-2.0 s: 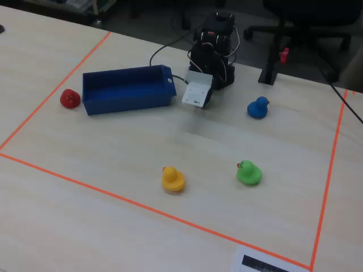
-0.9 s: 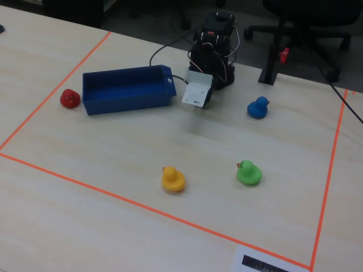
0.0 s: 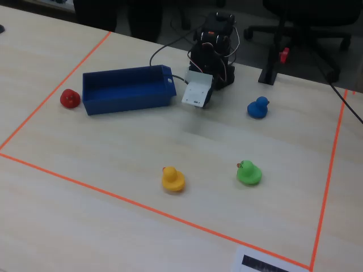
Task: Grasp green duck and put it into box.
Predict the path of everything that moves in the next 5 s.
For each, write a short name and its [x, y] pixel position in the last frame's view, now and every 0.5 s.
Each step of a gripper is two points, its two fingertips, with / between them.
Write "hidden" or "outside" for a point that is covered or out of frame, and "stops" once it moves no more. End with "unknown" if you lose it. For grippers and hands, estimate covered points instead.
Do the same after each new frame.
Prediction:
green rubber duck: [249, 173] [249, 173] [249, 173] [249, 173] [249, 173] [249, 173] [249, 173] [250, 173] [251, 172] [247, 173] [211, 140]
gripper: [198, 107]/[199, 108] [198, 107]/[199, 108] [198, 107]/[199, 107] [203, 117]/[203, 117] [235, 124]/[246, 123] [249, 142]/[278, 137] [246, 170]/[277, 166] [239, 178]/[271, 174] [242, 183]/[269, 179] [244, 184]/[252, 183] [212, 154]/[218, 154]

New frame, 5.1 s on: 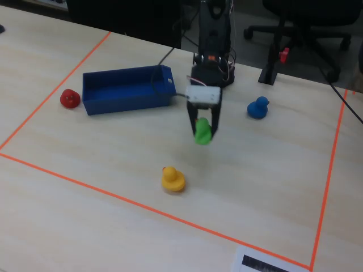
green rubber duck: [202, 131] [173, 104] [143, 77] [119, 58] [119, 69] [120, 89] [118, 96] stops
gripper: [197, 142]/[204, 142] [96, 86]/[99, 89] [97, 45]/[97, 47] [119, 64]/[119, 66] [120, 76]/[120, 79] [116, 75]/[117, 82] [108, 71]/[110, 77] [154, 91]/[154, 91] [188, 110]/[188, 110] [200, 110]/[200, 110] [199, 109]/[204, 110]

